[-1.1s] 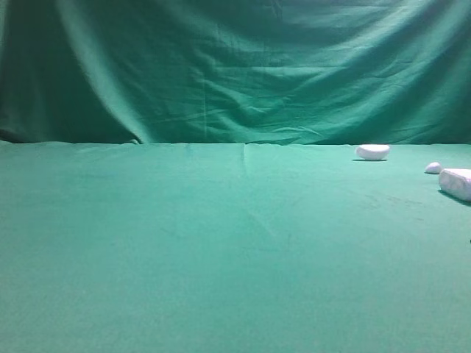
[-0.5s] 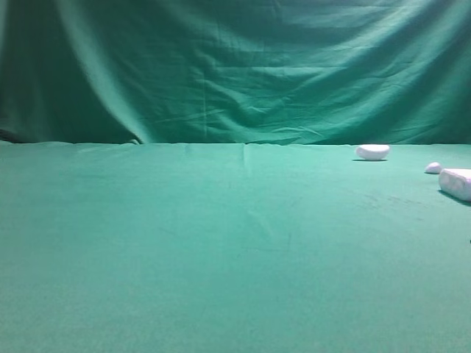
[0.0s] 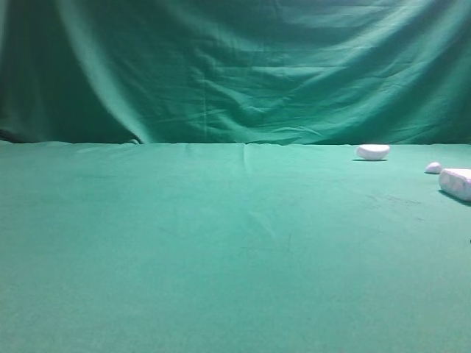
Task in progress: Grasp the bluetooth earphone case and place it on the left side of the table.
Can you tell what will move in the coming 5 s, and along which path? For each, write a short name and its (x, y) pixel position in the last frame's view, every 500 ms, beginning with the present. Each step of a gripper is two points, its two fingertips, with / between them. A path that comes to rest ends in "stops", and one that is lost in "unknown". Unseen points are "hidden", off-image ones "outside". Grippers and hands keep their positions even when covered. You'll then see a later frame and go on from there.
white earphone case: (459, 184) (459, 184) (459, 184) (459, 184) (459, 184) (460, 179) (397, 119) (207, 57) (34, 120) (1, 179) (1, 182)
black robot gripper: outside outside outside outside (450, 158)/(470, 158) (432, 188)/(470, 188) (373, 127)/(410, 129) (182, 63)/(231, 67) (14, 126)/(61, 129) (0, 166)/(21, 167) (0, 90)/(32, 90)

